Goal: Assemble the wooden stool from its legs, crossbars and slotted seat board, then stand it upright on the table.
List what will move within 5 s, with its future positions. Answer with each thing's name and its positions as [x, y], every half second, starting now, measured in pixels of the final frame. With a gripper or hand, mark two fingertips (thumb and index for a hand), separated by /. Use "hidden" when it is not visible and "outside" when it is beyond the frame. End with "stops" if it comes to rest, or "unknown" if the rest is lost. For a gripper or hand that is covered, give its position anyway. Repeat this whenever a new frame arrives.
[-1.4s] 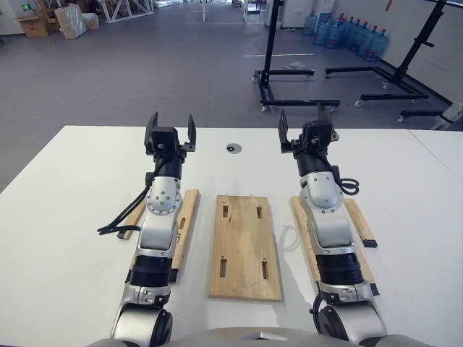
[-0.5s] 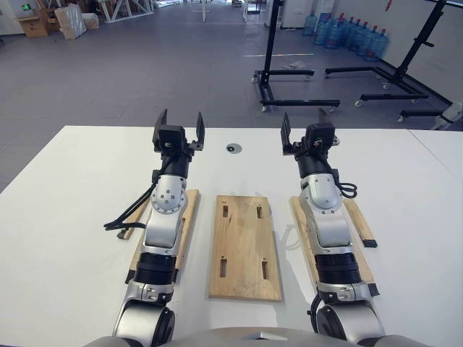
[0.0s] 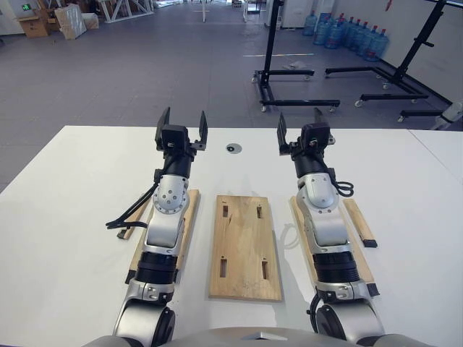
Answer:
short wooden crossbar: [360, 223] [360, 223] [360, 223] [353, 203] [337, 155] [312, 133] [276, 150] [239, 167] [223, 164] [208, 161] [192, 158]
left gripper: [169, 107]/[203, 111] [166, 111]/[201, 114] [163, 116]/[199, 117] [165, 122]/[199, 122] [174, 130]/[204, 128] [188, 137]/[212, 134] [209, 141]/[225, 138] [230, 145]/[238, 143] [218, 142]/[225, 142] [205, 140]/[212, 141] [192, 138]/[199, 140]
right gripper: [281, 113]/[316, 108] [307, 156]/[338, 153] [334, 199]/[359, 198] [345, 207]/[365, 206] [331, 162]/[347, 158] [310, 143]/[322, 135] [275, 161]/[286, 151] [241, 179]/[250, 168] [254, 171]/[266, 160] [267, 162]/[283, 153] [281, 153]/[300, 146]
human hand on the right: outside outside outside [67, 74]/[72, 72] outside outside outside [17, 61]/[22, 62] [28, 61]/[33, 63] [39, 62]/[43, 63] [50, 62]/[53, 64]

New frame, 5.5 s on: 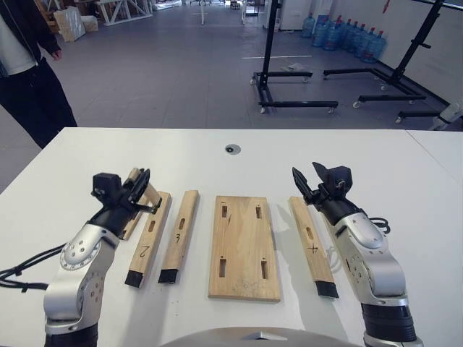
short wooden crossbar: [145, 187] [144, 204] [141, 207] [142, 209] [147, 208] [146, 208] [144, 209] [141, 210] [142, 209] [146, 207] [148, 207]
left gripper: [142, 169]/[149, 169] [141, 186]/[148, 186] [137, 189]/[145, 189] [139, 192]/[146, 192] [145, 191]/[152, 191] [135, 168]/[146, 168] [121, 139]/[136, 139] [120, 144]/[136, 142] [126, 152]/[141, 150] [114, 150]/[130, 151] [120, 184]/[136, 193]
right gripper: [293, 168]/[313, 162] [293, 166]/[313, 160] [291, 167]/[311, 162] [290, 168]/[310, 163] [290, 167]/[310, 162] [290, 162]/[311, 157] [290, 156]/[311, 151] [292, 150]/[314, 145] [296, 144]/[318, 140] [301, 145]/[323, 141] [306, 151]/[329, 148]

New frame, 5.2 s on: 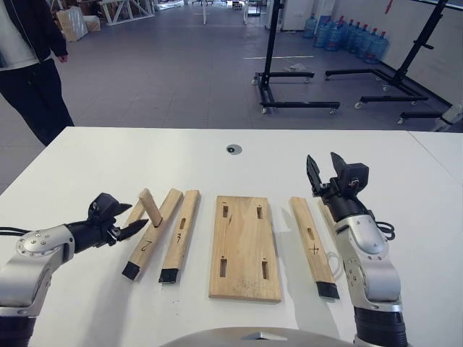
short wooden crossbar: [150, 207] [147, 207] [147, 207] [150, 207] [150, 207] [150, 207] [148, 195] [140, 142] [169, 140] [195, 140] [205, 147]
wooden leg marked 2: [153, 234] [153, 234] [153, 234] [153, 234] [153, 234] [153, 233] [156, 220] [167, 160] [204, 156] [237, 155] [249, 164]
left gripper: [132, 205]/[148, 220] [142, 227]/[158, 242] [147, 228]/[164, 242] [147, 224]/[164, 237] [146, 226]/[163, 237] [143, 231]/[159, 243] [146, 223]/[160, 229] [157, 171]/[174, 171] [191, 171]/[205, 175] [220, 173]/[233, 180] [230, 181]/[243, 191]
right gripper: [308, 155]/[331, 152] [307, 156]/[330, 154] [304, 157]/[327, 155] [304, 160]/[327, 158] [307, 160]/[329, 159] [306, 159]/[328, 158] [300, 157]/[321, 155] [279, 146]/[297, 140] [265, 141]/[273, 135] [255, 136]/[253, 131] [259, 133]/[252, 130]
human hand on the right: [60, 61]/[63, 63] [60, 63]/[63, 65] [56, 69]/[59, 71] [54, 62]/[57, 64] [50, 50]/[53, 52] [55, 56]/[58, 57] [67, 59]/[70, 60] [56, 56]/[59, 59] [32, 57]/[36, 59] [14, 58]/[19, 60] [18, 59]/[23, 61]

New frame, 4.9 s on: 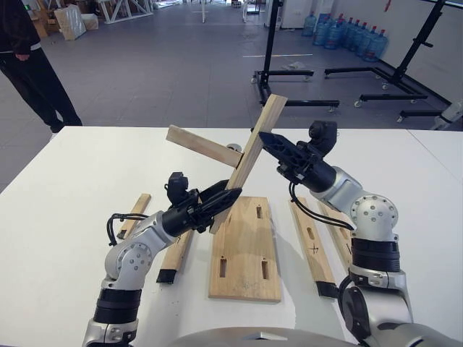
short wooden crossbar: [205, 146] [204, 153] [237, 114] [232, 170] [241, 170] [239, 173] [238, 187] [239, 188] [239, 185] stops
wooden leg marked 2: [248, 163] [250, 167] [281, 121] [266, 171] [276, 172] [274, 174] [275, 187] [275, 188] [275, 186] stops
slotted wooden seat board: [244, 247] [244, 247] [244, 247] [244, 247] [244, 247] [244, 247] [239, 255] stops
left gripper: [229, 180]/[242, 189] [231, 185]/[245, 195] [212, 186]/[220, 191] [200, 181]/[208, 186] [192, 172]/[198, 176] [187, 169]/[194, 172] [185, 167]/[192, 170] [179, 168]/[188, 171] [171, 170]/[184, 172] [163, 173]/[180, 174] [176, 175]/[194, 178]
right gripper: [259, 132]/[252, 129] [258, 137]/[252, 133] [284, 103]/[294, 98] [260, 168]/[265, 151] [272, 167]/[275, 152] [270, 171]/[272, 155] [274, 187]/[273, 169] [292, 198]/[298, 185] [311, 208]/[330, 199] [331, 217]/[361, 214] [329, 252]/[353, 247]

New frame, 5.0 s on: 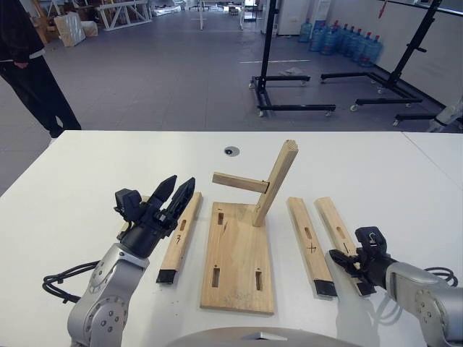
wooden leg marked 1: [345, 246] [339, 212] [319, 115] [262, 155] [234, 190] [216, 189] [199, 183] [182, 177] [192, 178] [200, 180] [195, 176]
left gripper: [176, 175]/[194, 178] [188, 167]/[204, 174] [203, 159]/[212, 175] [221, 172]/[223, 192] [230, 173]/[233, 190] [218, 167]/[221, 182] [201, 162]/[203, 174] [184, 156]/[185, 166] [194, 157]/[195, 166] [203, 159]/[203, 168] [198, 159]/[198, 172]
right gripper: [329, 252]/[353, 247] [327, 224]/[344, 218] [310, 159]/[325, 143] [263, 189]/[273, 169] [240, 217]/[248, 195] [244, 212]/[248, 186] [253, 200]/[253, 170] [263, 187]/[258, 154] [275, 140]/[281, 115] [270, 155]/[274, 131] [268, 158]/[273, 133]
human hand on the right: [17, 67]/[22, 69] [20, 65]/[25, 67] [14, 63]/[19, 65] [8, 62]/[13, 63] [26, 53]/[30, 55] [40, 52]/[44, 54] [53, 53]/[56, 55] [65, 53]/[68, 56] [67, 53]/[70, 55] stops

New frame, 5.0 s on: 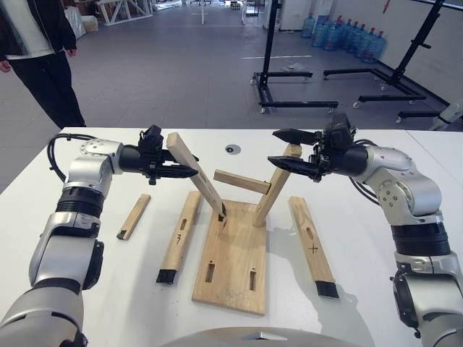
short wooden crossbar: [242, 181] [242, 181] [242, 183] [242, 184] [241, 185] [235, 191] [234, 193] [232, 194] stops
wooden leg marked 2: [276, 185] [276, 185] [277, 186] [277, 187] [276, 189] [271, 195] [270, 197] stops
wooden leg marked 1: [195, 176] [194, 178] [196, 179] [198, 179] [197, 179] [187, 183] [188, 185] [190, 186] [193, 187] stops
slotted wooden seat board: [234, 256] [234, 256] [234, 256] [235, 256] [233, 258] [224, 264] [224, 266] [223, 267] stops
left gripper: [198, 159]/[198, 172] [197, 163]/[196, 179] [200, 166]/[198, 181] [202, 165]/[200, 179] [201, 165]/[198, 179] [192, 172]/[188, 187] [194, 174]/[189, 189] [196, 174]/[191, 189] [199, 175]/[194, 189] [201, 177]/[196, 191] [203, 178]/[198, 191]
right gripper: [268, 158]/[273, 133] [268, 158]/[273, 133] [268, 161]/[273, 135] [264, 164]/[269, 137] [260, 168]/[264, 140] [257, 176]/[260, 146] [255, 178]/[258, 149] [251, 181]/[254, 151] [248, 184]/[250, 153] [243, 170]/[248, 137] [239, 117]/[255, 79]
human hand on the right: [69, 55]/[72, 57] [66, 55]/[69, 57] [68, 54]/[70, 57] [72, 56]/[75, 57] [73, 57]/[76, 59] [66, 58]/[68, 60] [67, 58]/[70, 60] [66, 57]/[69, 59] [66, 55]/[68, 57] [62, 55]/[65, 57] [53, 51]/[56, 53]

